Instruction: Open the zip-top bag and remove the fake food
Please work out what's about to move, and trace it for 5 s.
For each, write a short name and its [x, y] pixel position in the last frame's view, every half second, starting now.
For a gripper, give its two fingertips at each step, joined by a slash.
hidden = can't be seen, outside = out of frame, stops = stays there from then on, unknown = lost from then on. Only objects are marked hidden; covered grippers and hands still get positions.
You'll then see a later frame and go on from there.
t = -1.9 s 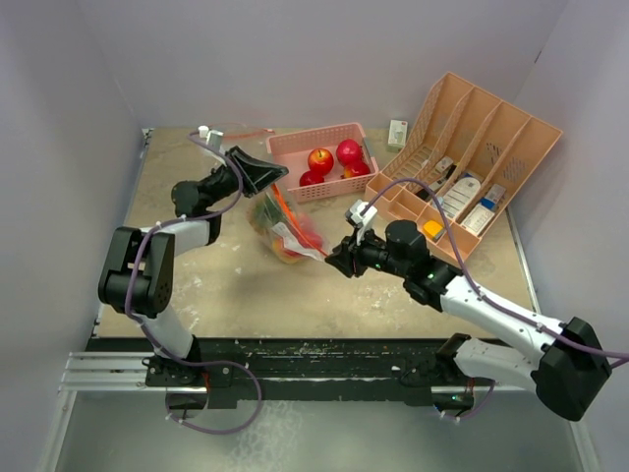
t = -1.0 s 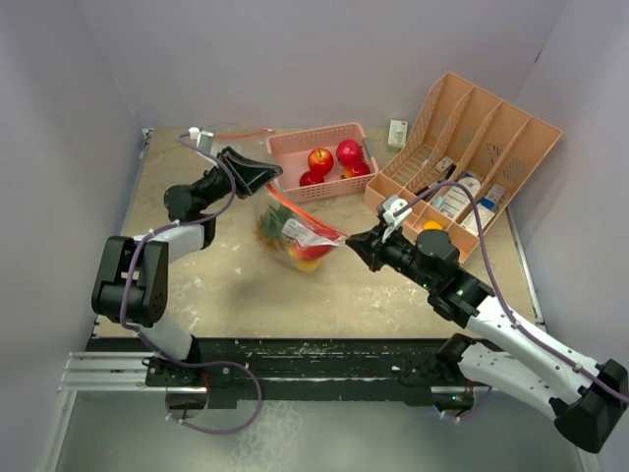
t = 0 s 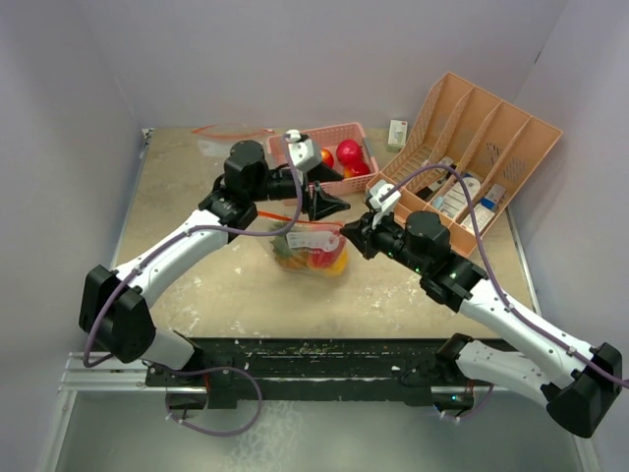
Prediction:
clear zip-top bag with orange zipper: [307, 246] [307, 247] [307, 247] [310, 247] [312, 247] [314, 247] [315, 248] [317, 249] [322, 250] [327, 250] [329, 252]
red fake mango: [323, 254] [323, 256] [323, 255] [326, 255] [329, 255] [331, 255] [335, 255] [341, 256] [346, 257] [350, 258] [351, 260]
yellow fake bell pepper: [335, 264] [335, 265] [335, 265] [338, 265] [341, 265] [343, 264] [349, 264] [357, 267] [363, 268] [371, 267] [372, 269]
small fake pineapple: [290, 252] [290, 253] [291, 253] [292, 253] [294, 253] [296, 254] [301, 257] [305, 261] [310, 263] [317, 261] [317, 262]
robot's left gripper: [344, 179]/[350, 204] [338, 211]/[343, 228] [328, 191]/[338, 224] [339, 216]/[342, 237] [341, 227]/[341, 227] [341, 224]/[341, 224] [343, 221]/[343, 221] [343, 219]/[343, 219] [344, 221]/[344, 221] [345, 211]/[345, 226] [350, 204]/[350, 223]
robot's right gripper: [343, 227]/[343, 227] [343, 229]/[343, 229] [346, 226]/[347, 225] [347, 224]/[348, 224] [345, 225]/[352, 219] [357, 221]/[380, 203] [340, 239]/[349, 219] [337, 235]/[347, 211] [334, 227]/[337, 216] [337, 226]/[337, 226] [336, 229]/[336, 229]

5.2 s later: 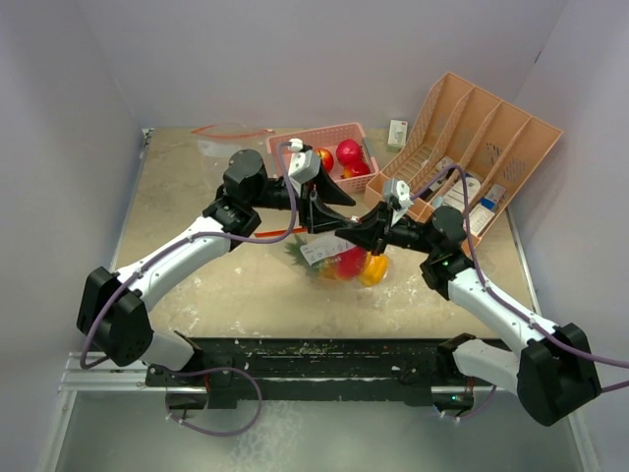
clear zip-top bag with orange zipper: [329, 253] [330, 253] [330, 254] [335, 252] [348, 248] [364, 246] [383, 245] [380, 244] [365, 244] [348, 237] [330, 222]
red fake mango: [351, 261] [351, 262] [352, 263] [355, 261] [364, 257] [376, 255] [391, 253] [389, 252] [375, 252] [363, 242] [351, 221]
yellow fake bell pepper: [372, 269] [373, 271] [373, 271] [376, 271] [386, 269] [400, 270] [416, 273] [415, 271] [402, 267] [385, 255] [363, 234]
small fake pineapple: [317, 263] [318, 264] [318, 264] [322, 262] [333, 257] [346, 255] [363, 255] [361, 257] [347, 259] [333, 255] [320, 244]
robot's left gripper: [356, 204]/[354, 224] [358, 210]/[357, 224] [358, 216]/[358, 219] [359, 216]/[359, 217] [357, 213]/[357, 214] [341, 211]/[341, 213] [323, 204]/[323, 205] [313, 195]/[314, 198] [315, 189]/[319, 208] [339, 209]/[339, 217] [337, 209]/[337, 209]
robot's right gripper: [336, 230]/[336, 230] [336, 230]/[336, 230] [336, 231]/[336, 231] [338, 228]/[338, 228] [349, 222]/[349, 222] [367, 210]/[367, 210] [388, 204]/[388, 204] [386, 207]/[386, 207] [364, 209]/[364, 209] [351, 215]/[351, 215] [350, 207]/[367, 192]

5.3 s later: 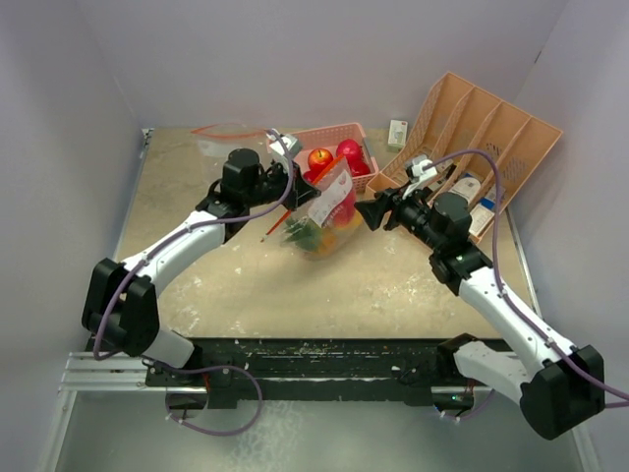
clear zip-top bag with orange zipper: [318, 211] [316, 219] [315, 226] [324, 236] [328, 239] [330, 250] [330, 260] [332, 255] [339, 255] [348, 263] [349, 263]
red fake mango: [343, 206] [339, 221] [334, 236] [337, 248] [339, 249] [342, 251] [345, 252] [345, 242] [350, 236] [358, 239] [359, 240]
yellow fake bell pepper: [348, 220] [338, 234] [327, 248] hidden hidden hidden hidden hidden [317, 218] hidden hidden
small fake pineapple: [312, 237] [308, 242] [304, 247] [310, 252] [314, 253] [315, 259] [316, 265] [320, 267] [324, 270] [328, 271] [329, 271]
robot's left gripper: [320, 191]/[320, 191] [289, 177]/[289, 177] [325, 219]/[325, 219] [360, 237]/[365, 240] [352, 230]/[375, 243] [347, 213]/[372, 228] [343, 220]/[367, 234] [343, 242]/[365, 256] [361, 246]/[361, 246] stops
robot's right gripper: [356, 202]/[374, 193] [345, 203]/[357, 199] [348, 211]/[363, 207] [360, 222]/[375, 223] [371, 231]/[380, 233] [368, 238]/[376, 241] [367, 239]/[367, 239] [363, 214]/[363, 214] [362, 217]/[374, 218] [378, 238]/[393, 242] [376, 250]/[387, 253]

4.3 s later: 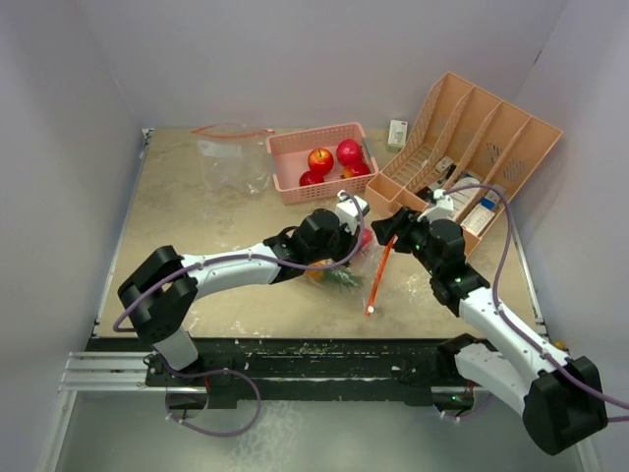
red fake mango: [358, 239] [358, 240] [359, 240] [359, 241] [359, 242] [360, 243] [360, 243] [360, 243] [360, 243] [359, 242] [343, 235]
small fake pineapple: [327, 271] [329, 271] [329, 271] [329, 272] [328, 273] [327, 273] [327, 273] [327, 273] [327, 273] [326, 272] [320, 261]
robot's left gripper: [361, 247]/[361, 247] [356, 248]/[356, 248] [357, 247]/[357, 247] [358, 246]/[358, 246] [360, 247]/[360, 247] [361, 248]/[361, 248] [361, 247]/[361, 247] [361, 249]/[361, 249] [361, 250]/[361, 250] [361, 250]/[361, 250] [340, 242]/[360, 254]
robot's right gripper: [374, 223]/[392, 226] [378, 249]/[391, 253] [375, 251]/[386, 254] [372, 253]/[382, 256] [370, 256]/[379, 259] [370, 263]/[380, 266] [379, 259]/[394, 262] [378, 261]/[394, 265] [376, 257]/[391, 261] [373, 259]/[384, 262] [372, 242]/[372, 242]

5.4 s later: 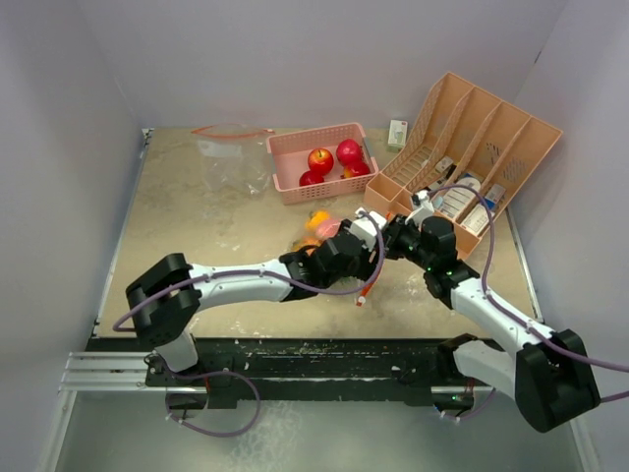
clear zip-top bag with orange zipper: [340, 252] [341, 249] [344, 246] [340, 243] [339, 242] [336, 242] [331, 242] [323, 243] [319, 243] stops
red fake mango: [332, 229] [333, 229] [335, 228] [332, 226] [330, 225] [328, 226] [330, 228] [344, 234] [356, 231] [389, 268] [431, 316]
yellow fake bell pepper: [318, 221] [319, 221] [319, 221] [316, 219] [316, 217] [308, 221] [299, 225] [295, 224] stops
small fake pineapple: [314, 254] [317, 251] [320, 250] [318, 250] [316, 250] [316, 253] [314, 257] [311, 262] [306, 263] stops
robot's left gripper: [359, 244]/[381, 260] [365, 251]/[377, 262] [358, 249]/[358, 249] [348, 241]/[348, 241] [354, 246]/[354, 246] [360, 244]/[360, 244] [363, 252]/[363, 252] [347, 243]/[347, 243] [330, 240]/[330, 240] [326, 245]/[326, 245] [328, 245]/[328, 245]
robot's right gripper: [364, 237]/[364, 237] [365, 232]/[365, 232] [364, 232]/[373, 234] [372, 243]/[372, 243] [351, 246]/[361, 249] [346, 238]/[362, 243] [346, 225]/[355, 230] [353, 227]/[360, 230] [366, 225]/[374, 228] [388, 170]/[388, 170] [385, 205]/[403, 209]

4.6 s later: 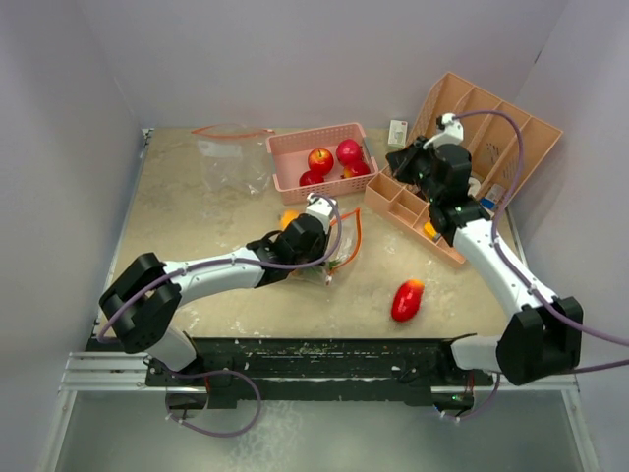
red fake mango: [407, 300] [440, 321] [467, 338] [467, 338] [467, 338] [467, 338] [467, 338] [471, 337] stops
robot's left gripper: [326, 246]/[326, 246] [330, 245]/[330, 245] [337, 245]/[343, 248] [363, 249]/[379, 266] [415, 284]/[427, 305] [453, 313]/[461, 337] [459, 321]/[464, 346] [452, 326]/[458, 349] [446, 324]/[451, 338] [438, 319]/[443, 335] [444, 315]/[445, 341]
robot's right gripper: [388, 155]/[389, 155] [390, 218]/[411, 222] [402, 225]/[428, 233] [417, 210]/[443, 221] [431, 184]/[459, 196] [438, 190]/[468, 200] [442, 191]/[473, 202] [447, 194]/[479, 204] stops

